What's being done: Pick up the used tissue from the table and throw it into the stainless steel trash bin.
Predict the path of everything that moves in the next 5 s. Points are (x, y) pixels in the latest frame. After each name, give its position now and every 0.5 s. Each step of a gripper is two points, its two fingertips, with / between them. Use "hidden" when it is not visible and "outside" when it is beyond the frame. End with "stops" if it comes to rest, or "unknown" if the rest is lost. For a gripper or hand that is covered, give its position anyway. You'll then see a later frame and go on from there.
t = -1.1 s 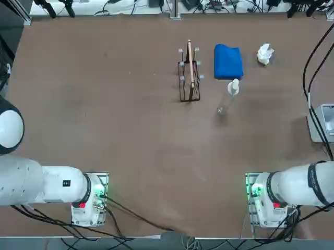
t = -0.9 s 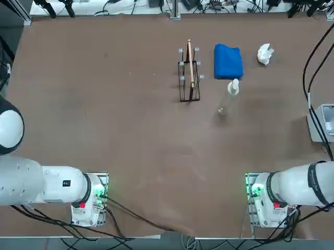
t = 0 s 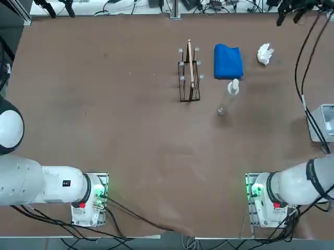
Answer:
crumpled white tissue: (265, 54) (265, 54) (265, 54) (265, 54) (265, 54) (266, 55) (266, 56) (267, 58) (287, 54) (306, 51) (327, 75)
right gripper: (278, 26)/(295, 22) (268, 33)/(282, 28) (255, 43)/(267, 40) (253, 44)/(265, 41) (253, 48)/(265, 46) (255, 52)/(266, 50) (258, 54)/(266, 52) (260, 56)/(266, 54) (279, 52)/(284, 49) (297, 48)/(302, 45) (320, 71)/(326, 69)

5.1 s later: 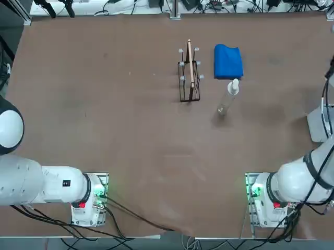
crumpled white tissue: (332, 81) hidden hidden hidden (330, 123) (330, 123) hidden hidden hidden (330, 123) (330, 123)
right gripper: (326, 77)/(331, 76) (329, 99)/(333, 97) (330, 108)/(333, 107) (330, 102)/(333, 100) (329, 66)/(333, 64) (309, 24)/(322, 18) outside outside outside (275, 8)/(293, 6) (279, 10)/(298, 9)

